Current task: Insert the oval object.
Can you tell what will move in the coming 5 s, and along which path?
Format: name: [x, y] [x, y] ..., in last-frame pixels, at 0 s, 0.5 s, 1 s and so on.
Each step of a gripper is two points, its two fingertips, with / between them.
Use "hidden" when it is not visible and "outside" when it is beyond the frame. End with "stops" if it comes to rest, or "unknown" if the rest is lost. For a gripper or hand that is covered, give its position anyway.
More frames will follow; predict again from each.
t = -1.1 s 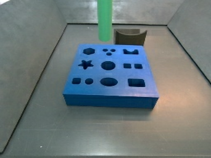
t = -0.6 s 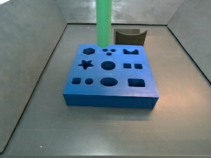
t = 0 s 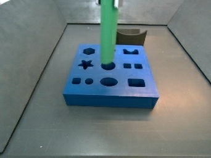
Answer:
green oval peg: [108, 29] [117, 36] [115, 37] [113, 41] [112, 50] [112, 54] [112, 55] [112, 55] [109, 54] [104, 54] [103, 54]
gripper: [119, 7]/[101, 4] [126, 21]/[112, 16] [120, 25]/[112, 18] [113, 29]/[112, 20] [110, 41]/[111, 32] [110, 46]/[112, 36] [110, 47]/[112, 37] [110, 46]/[112, 37] [107, 46]/[110, 37] [98, 46]/[102, 37] [97, 46]/[101, 37]

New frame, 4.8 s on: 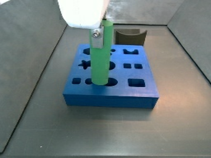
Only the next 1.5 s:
green oval peg: [101, 53] [107, 54] [111, 64] [113, 70]
gripper: [97, 46]/[100, 37] [105, 46]/[108, 37] [113, 57]/[116, 48] [112, 66]/[114, 57]

